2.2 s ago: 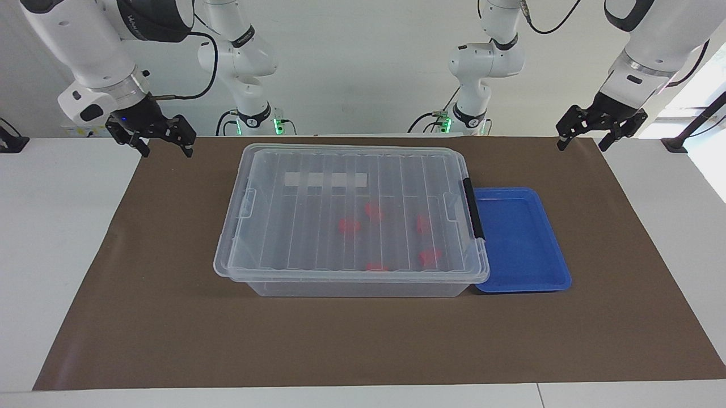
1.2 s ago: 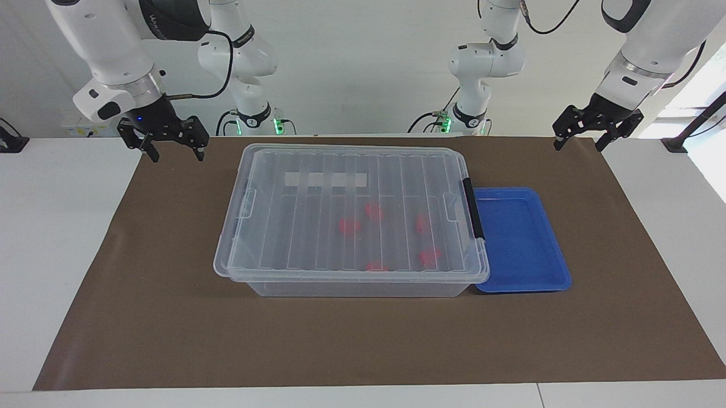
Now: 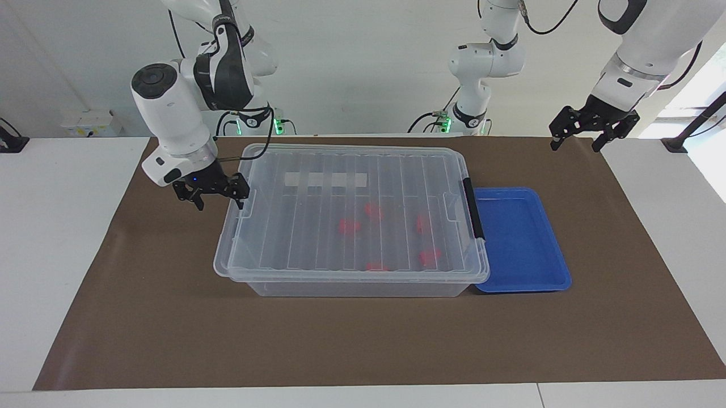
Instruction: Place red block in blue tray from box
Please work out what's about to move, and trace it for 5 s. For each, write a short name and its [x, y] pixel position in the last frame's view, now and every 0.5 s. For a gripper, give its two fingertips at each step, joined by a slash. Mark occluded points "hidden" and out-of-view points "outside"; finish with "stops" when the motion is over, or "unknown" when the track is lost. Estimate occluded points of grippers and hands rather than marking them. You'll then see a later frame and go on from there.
clear plastic box lid: [353, 211] [353, 211] [353, 211] [347, 211] [334, 211] [323, 210] [313, 210] [305, 210] [297, 209] [288, 209] [284, 209]
robot's left gripper: [559, 146]/[598, 146] [558, 146]/[596, 147] [557, 146]/[596, 147] [557, 146]/[596, 146] [555, 146]/[594, 147] [553, 147]/[592, 147] [552, 146]/[591, 147] [552, 146]/[591, 147] [551, 147]/[590, 148] [536, 148]/[576, 150] [485, 156]/[524, 158]
robot's right gripper: [202, 207]/[240, 206] [208, 208]/[244, 207] [206, 206]/[242, 205] [200, 206]/[236, 205] [185, 207]/[221, 206] [172, 207]/[209, 205] [164, 206]/[201, 204] [156, 206]/[193, 203] [146, 205]/[184, 202] [137, 204]/[175, 201] [135, 204]/[173, 200]

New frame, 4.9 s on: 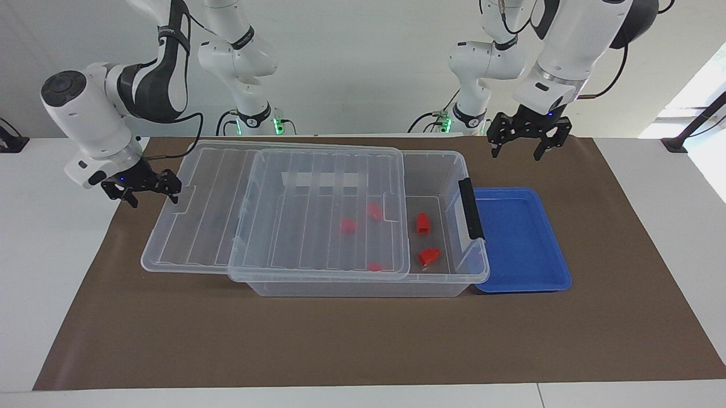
robot's left gripper: [498, 154]/[538, 156] [456, 166]/[493, 168] [429, 186]/[463, 188] [420, 207]/[453, 208] [417, 212]/[449, 214] [416, 212]/[448, 214] [410, 214]/[441, 215] [410, 214]/[441, 215] [410, 215]/[440, 216] [406, 217]/[435, 219] [414, 220]/[424, 220]
robot's right gripper: [136, 204]/[174, 200] [134, 204]/[172, 200] [132, 197]/[171, 194] [135, 170]/[176, 169] [144, 146]/[186, 148] [144, 139]/[186, 141] [142, 138]/[183, 141] [142, 138]/[183, 141] [143, 144]/[184, 147] [142, 170]/[181, 172] [146, 175]/[183, 177]

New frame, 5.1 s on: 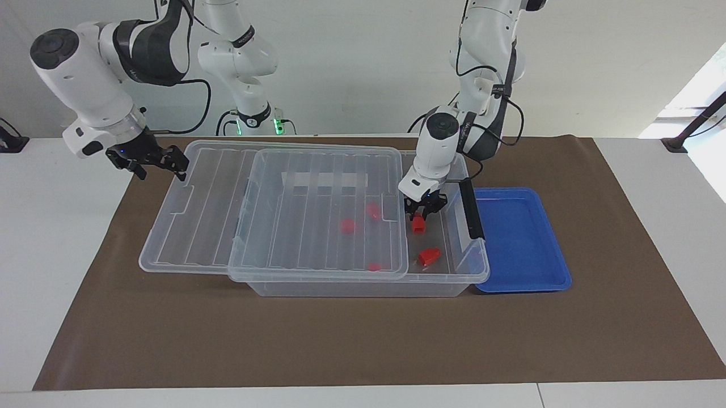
red block: [417, 223] [422, 218] [427, 213] [440, 204] [502, 196] [538, 206] [532, 221] [521, 232] [516, 237] stops
robot's left gripper: [413, 220]/[424, 220] [416, 216]/[427, 215] [422, 209]/[434, 208] [440, 193]/[452, 191] [494, 190]/[506, 189] [538, 200]/[551, 200] [521, 223]/[532, 223] [513, 234]/[525, 234] [511, 224]/[544, 226] [537, 191]/[575, 192] [554, 161]/[595, 163]
robot's right gripper: [145, 176]/[182, 177] [144, 183]/[180, 184] [145, 183]/[181, 184] [143, 183]/[179, 184] [133, 169]/[171, 170] [123, 162]/[163, 164] [124, 163]/[164, 164] [131, 170]/[146, 171] [137, 189]/[137, 189] [147, 196]/[147, 196] [158, 199]/[159, 199]

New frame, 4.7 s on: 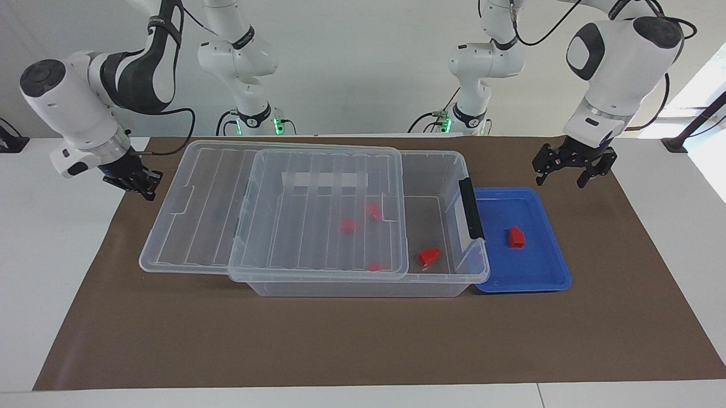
clear plastic box lid: [282, 209] [282, 209] [288, 209] [294, 210] [304, 210] [316, 210] [328, 211] [339, 211] [344, 211] [350, 211] [352, 211]
robot's left gripper: [544, 182]/[583, 183] [554, 157]/[595, 159] stops
robot's right gripper: [151, 197]/[151, 197] [161, 199]/[161, 199] [167, 202]/[167, 202] [173, 203]/[174, 203] [183, 204]/[184, 204] [194, 206]/[194, 206] [207, 209]/[207, 209] [219, 209]/[219, 209] [221, 208]/[221, 208] [226, 208]/[227, 208] [229, 209]/[229, 209]

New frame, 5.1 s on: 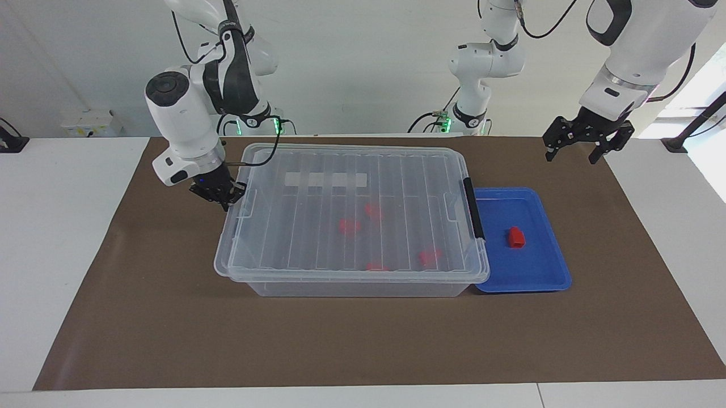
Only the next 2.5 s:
robot's right gripper: [229, 209]/[229, 209] [229, 209]/[229, 209] [225, 201]/[225, 201] [191, 178]/[196, 179] [162, 147]/[197, 150] [154, 145]/[194, 150]

